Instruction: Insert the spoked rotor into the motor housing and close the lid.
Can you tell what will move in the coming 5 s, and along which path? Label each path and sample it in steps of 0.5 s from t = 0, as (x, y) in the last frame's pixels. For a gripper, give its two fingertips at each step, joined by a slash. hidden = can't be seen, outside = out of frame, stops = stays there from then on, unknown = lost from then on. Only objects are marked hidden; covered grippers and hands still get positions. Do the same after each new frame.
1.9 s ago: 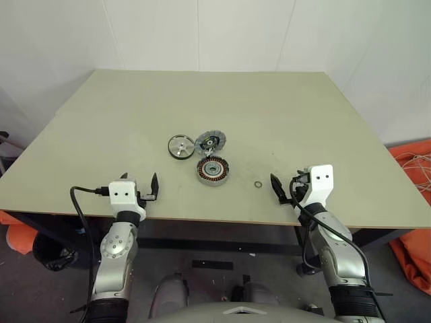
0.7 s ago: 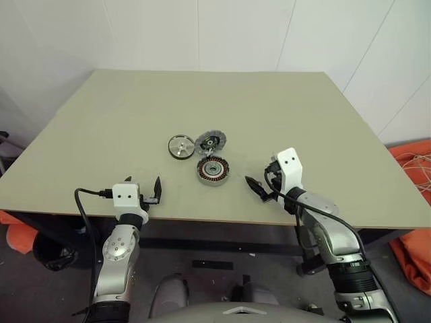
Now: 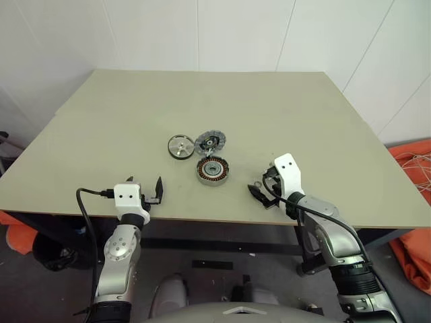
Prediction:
small metal ring: (258, 184) (257, 184) (243, 173) (226, 167) (213, 167) hidden hidden hidden hidden hidden hidden
right gripper: (247, 185)/(267, 173) (254, 184)/(258, 182) (240, 174)/(244, 171) (224, 169)/(227, 166) (210, 168)/(214, 166) (208, 169)/(211, 166) (208, 164)/(211, 161) (202, 164)/(205, 161) (200, 166)/(203, 163) (202, 167)/(206, 164) (204, 166)/(208, 163)

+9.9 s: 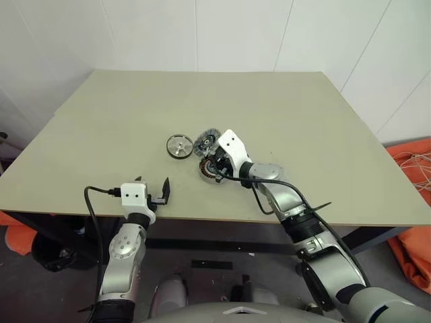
left gripper: (141, 176)/(168, 177) (142, 176)/(169, 176) (142, 176)/(170, 176) (142, 176)/(170, 176) (142, 176)/(170, 177) (143, 177)/(170, 178) (144, 175)/(171, 176) (146, 170)/(170, 170) (153, 159)/(169, 158) (160, 149)/(167, 145) (164, 147)/(170, 142)
right gripper: (207, 158)/(211, 155) (206, 160)/(209, 157) (210, 164)/(214, 161) (215, 162)/(219, 159) (210, 160)/(213, 158) (203, 164)/(206, 161) (206, 161)/(210, 158) (210, 156)/(213, 153) (214, 153)/(217, 150) (219, 149)/(221, 147) (220, 150)/(223, 147)

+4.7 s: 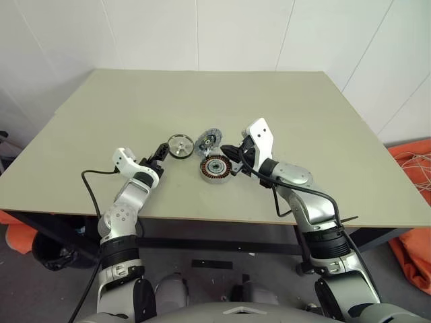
spoked rotor: (181, 147) (181, 146) (181, 146) (182, 145) (180, 143) (172, 147) (168, 158) (189, 158) (210, 157) (219, 159) (218, 163)
left gripper: (162, 148)/(167, 143) (166, 147)/(172, 141) (170, 146)/(178, 139) (176, 146)/(182, 138) (179, 147)/(180, 144) (171, 152)/(172, 149) (166, 165)/(167, 162) (185, 164)/(186, 161) (204, 163)/(205, 160) (213, 165)/(214, 162) (212, 169)/(213, 165)
right gripper: (220, 149)/(222, 146) (221, 151)/(223, 148) (222, 153)/(224, 151) (223, 155)/(225, 152) (223, 154)/(225, 152) (225, 154)/(227, 152) (228, 155)/(230, 153) (233, 160)/(235, 158) (238, 165)/(240, 163) stops

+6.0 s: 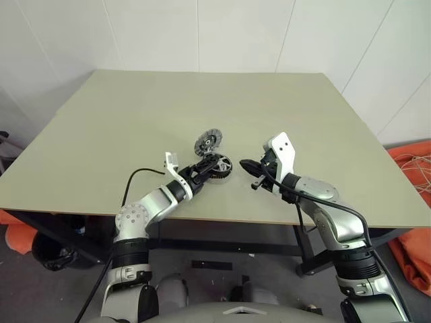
round gray motor lid: (209, 143) (209, 143) (209, 143) (209, 143) (209, 143) (209, 143) (209, 143) (209, 143) (209, 142) (221, 144) (229, 140)
left gripper: (215, 168)/(220, 156) (194, 166)/(199, 157) (177, 164)/(180, 158) (162, 161)/(165, 159) (163, 162)/(166, 160) (165, 163)/(168, 161) (165, 164)/(168, 163) (166, 166)/(169, 164) stops
right gripper: (239, 162)/(241, 160) (233, 162)/(235, 160) (225, 162)/(227, 160) (215, 159)/(218, 157) (214, 160)/(217, 158) (215, 170)/(218, 161) (217, 178)/(226, 158) (234, 192)/(243, 161) (231, 194)/(237, 162) (231, 182)/(233, 162) (232, 175)/(232, 161)

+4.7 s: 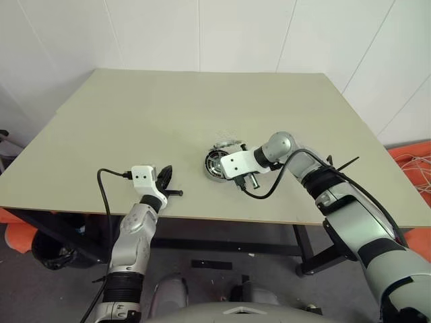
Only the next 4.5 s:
spoked rotor: (219, 164) (227, 159) (237, 153) (240, 154) (238, 158) (236, 161) (230, 163) (227, 165) stops
motor housing with copper coils: (219, 166) (226, 162) (236, 156) (239, 157) (237, 162) (234, 164) (229, 166) stops
round gray motor lid: (226, 145) (235, 138) (251, 133) (261, 139) (261, 153) (257, 157) (249, 154) (245, 152) stops
right gripper: (230, 178)/(231, 161) (234, 173)/(234, 160) (239, 167)/(238, 157) (238, 166)/(237, 159) (229, 163)/(230, 158) (219, 158)/(221, 155) (203, 152)/(205, 149) (209, 137)/(211, 135) (242, 127)/(245, 125) (251, 144)/(253, 141)

